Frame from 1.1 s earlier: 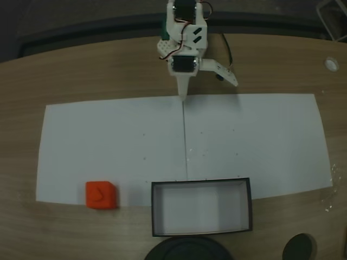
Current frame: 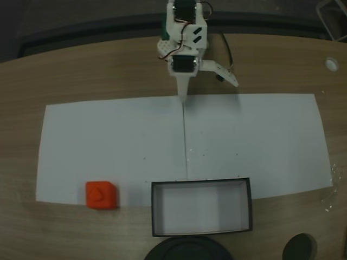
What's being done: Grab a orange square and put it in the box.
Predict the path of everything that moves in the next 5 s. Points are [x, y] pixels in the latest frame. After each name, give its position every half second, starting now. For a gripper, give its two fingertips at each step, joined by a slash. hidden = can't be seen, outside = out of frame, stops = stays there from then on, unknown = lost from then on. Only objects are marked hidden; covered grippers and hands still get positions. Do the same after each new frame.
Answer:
orange cube: [101, 195] [101, 195] [101, 195] [101, 195] [101, 195] [101, 195] [101, 195] [101, 195] [101, 191] [113, 184] [151, 182]
gripper: [182, 111]/[182, 111] [155, 81]/[166, 91] [126, 98]/[147, 85] [107, 132]/[131, 104] [99, 173]/[121, 138] [104, 198]/[122, 162] [102, 204]/[117, 169] [94, 201]/[109, 167] [92, 205]/[97, 192] [86, 200]/[91, 186] [181, 198]/[179, 182]

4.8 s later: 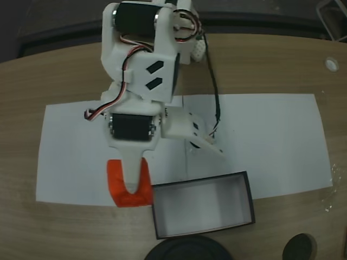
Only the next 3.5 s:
orange cube: [130, 182] [182, 183] [204, 187] [200, 195] [196, 201] [195, 204] stops
gripper: [120, 199]/[125, 184] [216, 197]/[212, 181] [212, 206]/[209, 191] [211, 215]/[208, 200] [205, 219]/[203, 203] [204, 204]/[204, 192] [217, 47]/[217, 47] [177, 52]/[177, 52]

